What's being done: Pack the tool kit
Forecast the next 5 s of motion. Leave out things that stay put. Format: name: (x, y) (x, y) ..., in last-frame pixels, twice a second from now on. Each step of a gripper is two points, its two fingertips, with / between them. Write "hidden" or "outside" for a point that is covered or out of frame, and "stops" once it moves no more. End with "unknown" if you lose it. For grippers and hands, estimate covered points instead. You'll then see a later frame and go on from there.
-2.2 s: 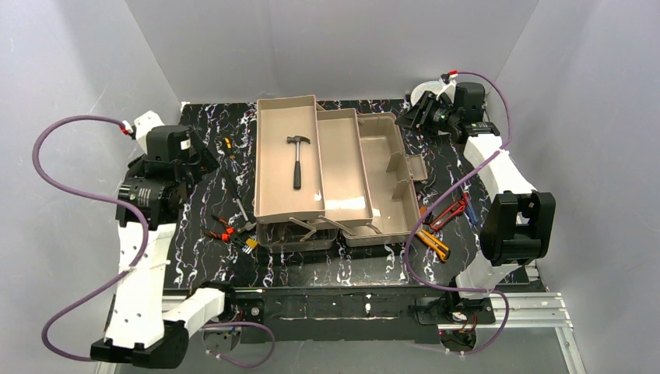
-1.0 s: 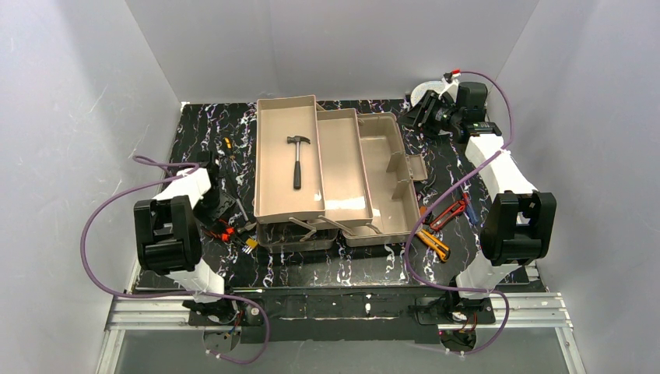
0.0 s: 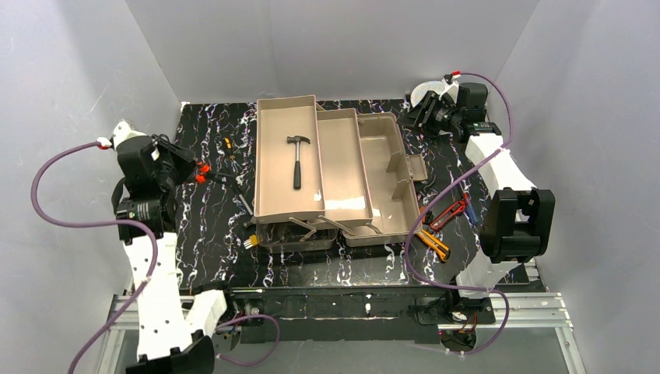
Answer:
red and black pliers: (203, 174) (230, 126) (273, 124) (283, 144) (276, 162) (292, 149) (314, 138) (323, 143) (337, 140) (395, 138) (395, 169)
robot's left gripper: (186, 155)/(189, 151) (210, 104)/(213, 102) (271, 100)/(275, 99) (290, 134)/(294, 133) (281, 148)/(285, 148) (303, 123)/(307, 123) (325, 113)/(329, 113) (325, 122)/(329, 122) (291, 127)/(321, 129) (222, 146)/(261, 145) (213, 172)/(251, 173)
robot's right gripper: (399, 120)/(405, 124) (398, 121)/(405, 125) (398, 121)/(405, 125) (398, 122)/(405, 126) (398, 122)/(405, 126) (392, 120)/(400, 124) (346, 140)/(355, 125) (319, 150)/(327, 142) (342, 146)/(343, 146) (407, 152)/(408, 152) (378, 187)/(379, 187)

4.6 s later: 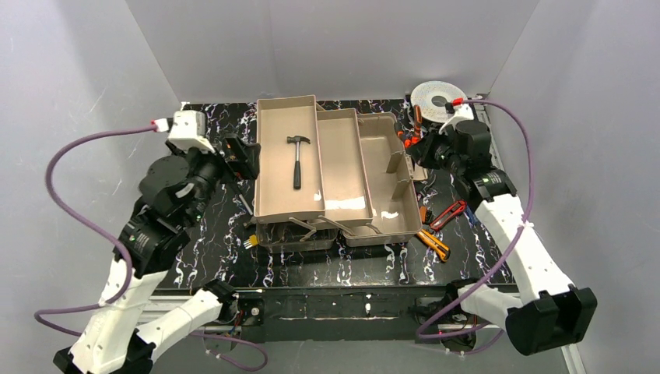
red and black pliers: (411, 137) (388, 181) (375, 205) stops
long black-handled hammer: (242, 198) (242, 198) (242, 198) (242, 198) (242, 198) (242, 198) (241, 199) (234, 200) (209, 200) (199, 172) (219, 131)
robot's left gripper: (222, 143)/(259, 142) (214, 171)/(252, 172) (209, 181)/(246, 180) (211, 180)/(248, 178) (202, 217)/(225, 196) (227, 222)/(244, 199) (232, 206)/(243, 192) (234, 202)/(240, 196) (227, 212)/(228, 211) (177, 186)/(178, 184) (174, 149)/(176, 147)
robot's right gripper: (409, 148)/(410, 148) (381, 185)/(382, 185) (368, 185)/(384, 190) (388, 168)/(405, 171) (392, 178)/(409, 180) (393, 183)/(410, 184) (390, 188)/(406, 189) (390, 188)/(406, 189) (391, 189)/(407, 189) (389, 190)/(405, 190) (384, 190)/(398, 188)

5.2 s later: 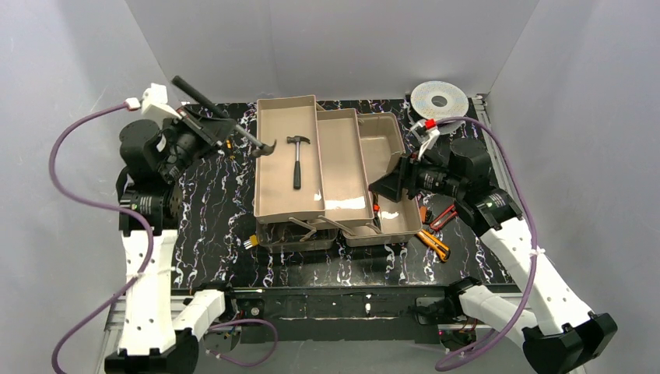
long black-handled hammer: (226, 118) (303, 136) (337, 146) (347, 144) (381, 136) (394, 150) (376, 174) (366, 184) stops
robot's left gripper: (232, 121)/(233, 120) (315, 141)/(316, 140) (344, 153)/(345, 153) (344, 150)/(353, 150) (268, 139)/(301, 139) (184, 161)/(225, 150) (172, 179)/(208, 163) (203, 173)/(229, 157) (213, 164)/(236, 153) (219, 156)/(221, 155) (210, 146)/(214, 144)
robot's right gripper: (368, 185)/(380, 178) (346, 172)/(357, 157) (343, 169)/(352, 158) (346, 163)/(346, 163) (388, 152)/(388, 152) (385, 172)/(385, 172) (378, 168)/(392, 171) (386, 171)/(399, 172) (390, 176)/(402, 176) stops

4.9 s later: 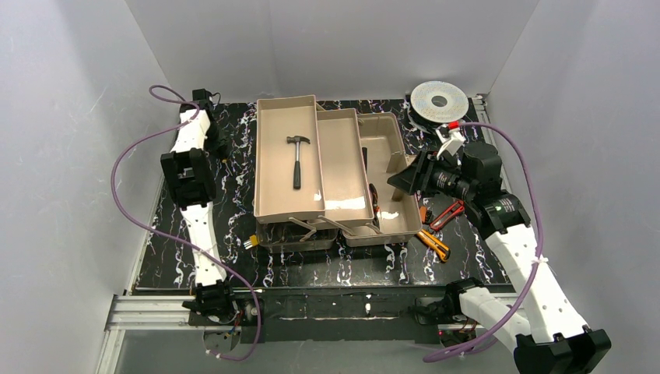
red and black pliers: (374, 207) (374, 207) (374, 207) (374, 207) (374, 207) (374, 207) (372, 207) (370, 207) (362, 200) (353, 191) (353, 190)
long black-handled hammer: (366, 184) (366, 184) (366, 184) (366, 184) (366, 184) (366, 184) (364, 184) (362, 184) (355, 179) (347, 171) (347, 169)
yellow and black screwdriver: (224, 155) (209, 127) (274, 113) (326, 133) (342, 157) (337, 173) (336, 178) (337, 179) (332, 173) (321, 162) (312, 159)
beige cantilever toolbox: (337, 174) (337, 174) (337, 174) (337, 174) (337, 174) (337, 174) (335, 173) (332, 172) (325, 165) (315, 156) (315, 155)
small claw hammer: (298, 161) (298, 161) (298, 161) (298, 161) (299, 161) (301, 161) (301, 160) (298, 160) (291, 152) (283, 142) (283, 140)
grey and black pliers: hidden hidden (425, 186) (425, 186) (425, 186) hidden hidden hidden hidden hidden (408, 188)
robot's left gripper: (219, 157)/(221, 155) (201, 115)/(204, 112) (285, 110)/(289, 108) (344, 133)/(348, 132) (331, 150)/(351, 148) (305, 130)/(340, 129) (249, 160)/(284, 157) (209, 180)/(241, 166) (220, 222)/(239, 197) (227, 221)/(243, 197) (237, 214)/(249, 191)
robot's right gripper: (389, 178)/(400, 178) (385, 176)/(396, 177) (385, 174)/(395, 175) (384, 169)/(394, 171) (391, 171)/(405, 174) (408, 179)/(431, 186) (405, 202)/(425, 207) (396, 209)/(405, 213) (388, 200)/(393, 202) (383, 162)/(399, 171) (423, 182)/(443, 195)

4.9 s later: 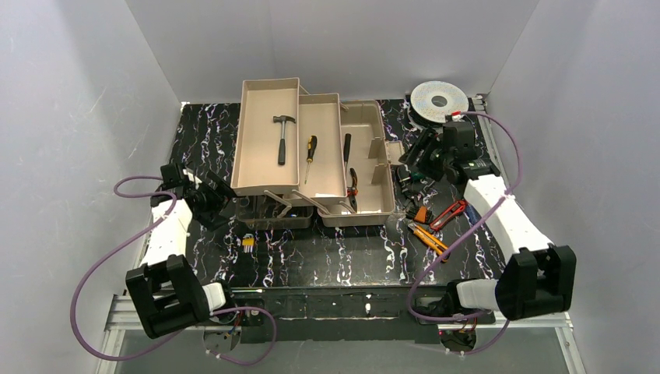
grey and black pliers: (408, 188) (408, 188) (408, 188) (408, 188) (408, 188) (407, 189) (416, 191) (394, 166) (364, 169) (365, 190) (367, 195)
robot's right gripper: (400, 159)/(417, 168) (429, 184)/(445, 198) (425, 183)/(439, 196) (425, 183)/(436, 192) (431, 189)/(434, 191) (438, 195)/(439, 196) (441, 179)/(442, 180) (400, 149)/(401, 149) (380, 163)/(382, 164) (366, 159)/(386, 164) (411, 186)/(431, 192)

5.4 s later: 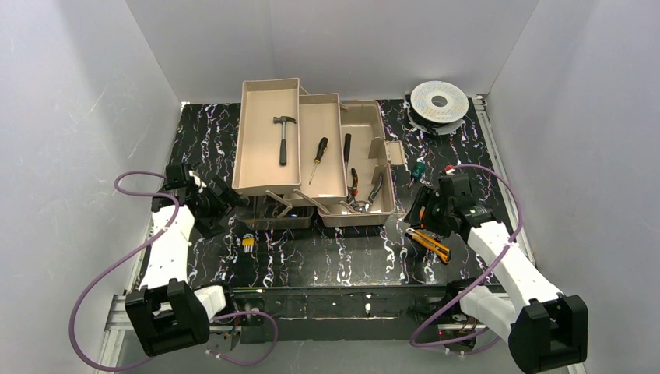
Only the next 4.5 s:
orange utility knife: (429, 245) (430, 244) (430, 244) (426, 243) (421, 242) (416, 240) (410, 229) (409, 230) (406, 226) (400, 176)
robot's right gripper: (406, 219)/(427, 227) (404, 229)/(423, 233) (392, 222)/(410, 226) (409, 230)/(430, 232) (410, 235)/(425, 235) (404, 218)/(412, 219) (401, 209)/(422, 212) (404, 231)/(420, 234) (406, 224)/(414, 225) (378, 164)/(385, 165)

